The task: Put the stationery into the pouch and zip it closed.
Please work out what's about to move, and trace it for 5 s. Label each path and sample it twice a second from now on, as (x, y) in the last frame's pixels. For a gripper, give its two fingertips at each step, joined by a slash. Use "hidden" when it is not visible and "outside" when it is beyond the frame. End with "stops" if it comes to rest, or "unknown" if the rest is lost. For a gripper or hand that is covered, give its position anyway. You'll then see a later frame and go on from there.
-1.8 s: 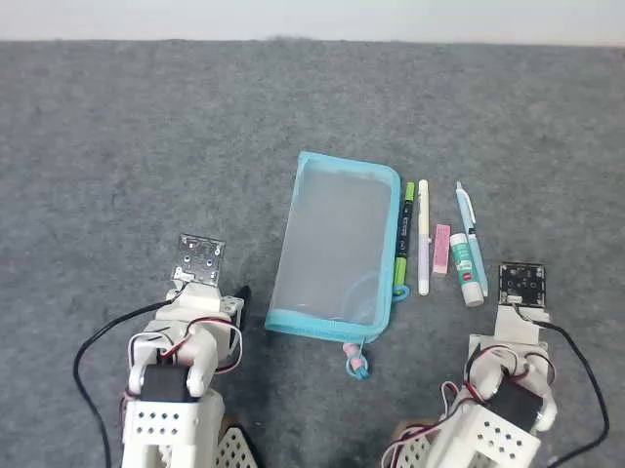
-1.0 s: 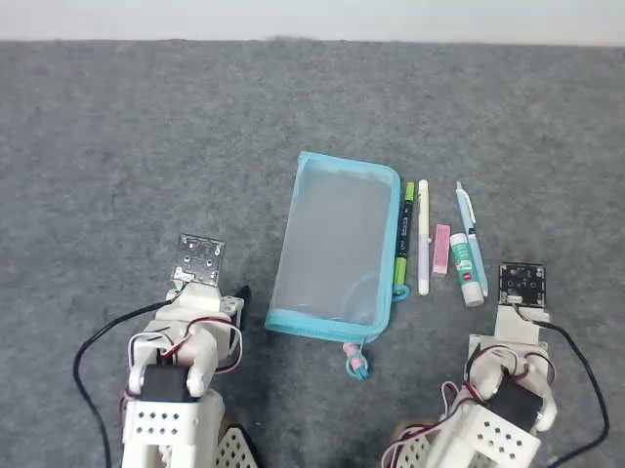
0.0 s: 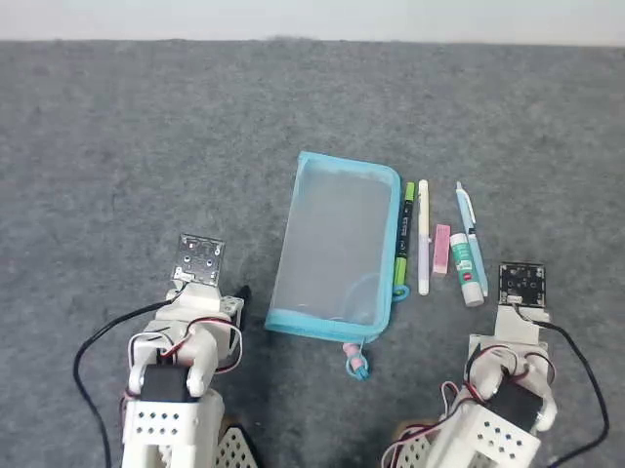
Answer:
blue mesh zip pouch: (335, 247) (335, 247) (335, 247) (335, 247) (335, 247) (335, 247) (335, 247) (335, 247) (335, 247) (335, 235) (335, 218)
right gripper: (498, 341)/(488, 340) (498, 341)/(488, 340) (498, 341)/(488, 340) (498, 341)/(488, 340) (489, 335)/(479, 335) (459, 304)/(449, 306) (465, 289)/(455, 292) (412, 292)/(403, 297) (368, 307)/(360, 314) (352, 293)/(345, 300) (348, 248)/(341, 255)

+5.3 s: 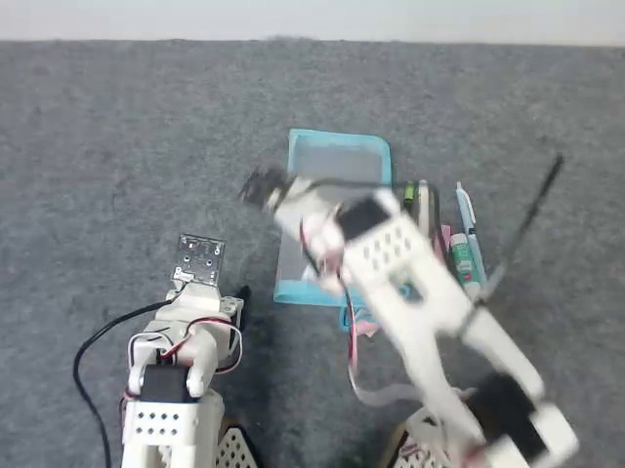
blue mesh zip pouch: (335, 218) (335, 218) (339, 173) stops
right gripper: (336, 255)/(329, 262) (350, 291)/(343, 297) (357, 235)/(350, 242) (357, 231)/(348, 238) (366, 245)/(356, 250) (377, 259)/(368, 263) (391, 271)/(381, 275) (398, 254)/(388, 259) (385, 246)/(375, 251) (363, 247)/(353, 252) (398, 230)/(388, 234)

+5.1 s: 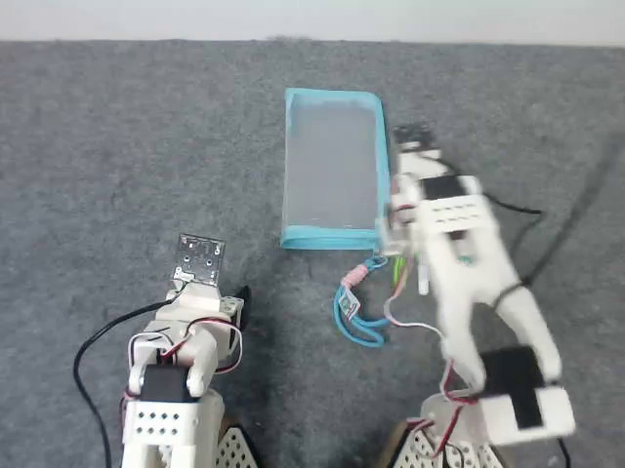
cream and lilac pen: (423, 237) (423, 237) (423, 237) (422, 237) (421, 238) (436, 236) (494, 244) (565, 273) (571, 284) (566, 287) (566, 287)
right gripper: (408, 226)/(398, 229) (447, 227)/(434, 232) (428, 224)/(407, 231) (427, 225)/(405, 232) (429, 233)/(411, 237) (442, 233)/(430, 236) (500, 241)/(488, 244) (571, 273)/(559, 278) (579, 280)/(565, 286) (565, 268)/(542, 277) (473, 221)/(449, 226)

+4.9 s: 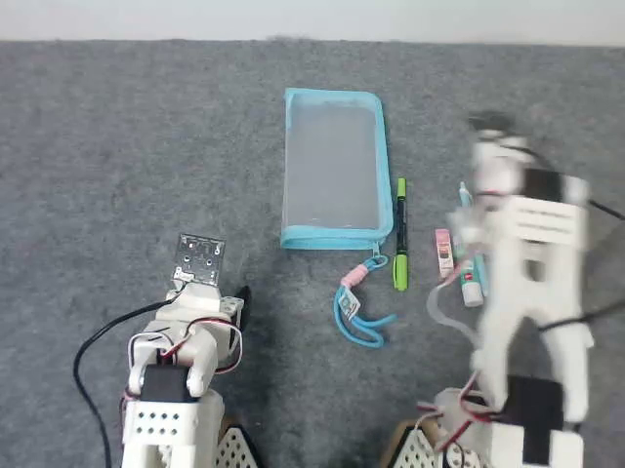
green and black marker: (401, 234) (401, 234) (401, 235) (401, 236) (401, 237) (404, 236) (406, 235) (418, 225) (453, 218) (549, 242) (596, 255)
right gripper: (490, 220)/(467, 225) (403, 222)/(377, 227) (405, 226)/(382, 230) (407, 229)/(387, 233) (409, 233)/(392, 236) (411, 239)/(397, 241) (413, 244)/(401, 247) (425, 237)/(413, 239) (461, 230)/(449, 232) (558, 251)/(546, 256) (606, 260)/(594, 267)

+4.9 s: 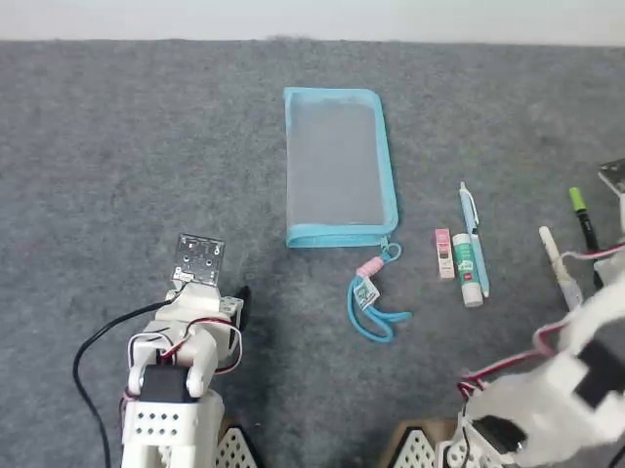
green and black marker: (598, 254) (588, 261) (582, 265) stops
light blue click pen: (475, 239) (475, 239) (475, 239) (475, 239) (475, 239) (475, 239) (490, 243) (586, 252) (614, 250) (598, 256) (594, 257)
green and white glue stick: (468, 270) (468, 270) (468, 270) (468, 270) (468, 270) (460, 272) (454, 274) stops
pink eraser: (445, 254) (445, 254) (445, 254) (445, 254) (445, 254) (435, 257) (429, 258) stops
right gripper: (606, 259)/(596, 265) (605, 264)/(586, 273) (561, 245)/(537, 254) (495, 221)/(472, 225) (491, 237)/(469, 242) (486, 248)/(470, 252) (498, 249)/(486, 253) (592, 251)/(580, 256) (620, 249)/(610, 255) (613, 252)/(595, 261) (603, 218)/(581, 228)

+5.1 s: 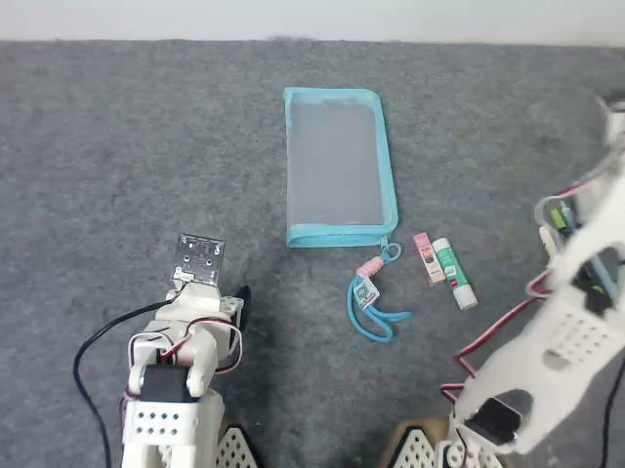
green and white glue stick: (454, 274) (454, 274) (454, 274) (460, 272) (564, 249) (539, 259) (540, 257) (540, 257) (540, 257) hidden hidden
pink eraser: (429, 258) (429, 258) (429, 258) (429, 258) (429, 258) (429, 258) (429, 258) (429, 258) (431, 258) (472, 261) hidden
right gripper: (601, 210)/(579, 219) (504, 251)/(479, 262) (468, 267)/(443, 277) (471, 272)/(452, 279) (573, 249)/(555, 255) (552, 256)/(530, 264) (529, 247)/(501, 257) (458, 235)/(431, 246) (443, 247)/(422, 255) (485, 252)/(470, 257) (513, 248)/(492, 254)

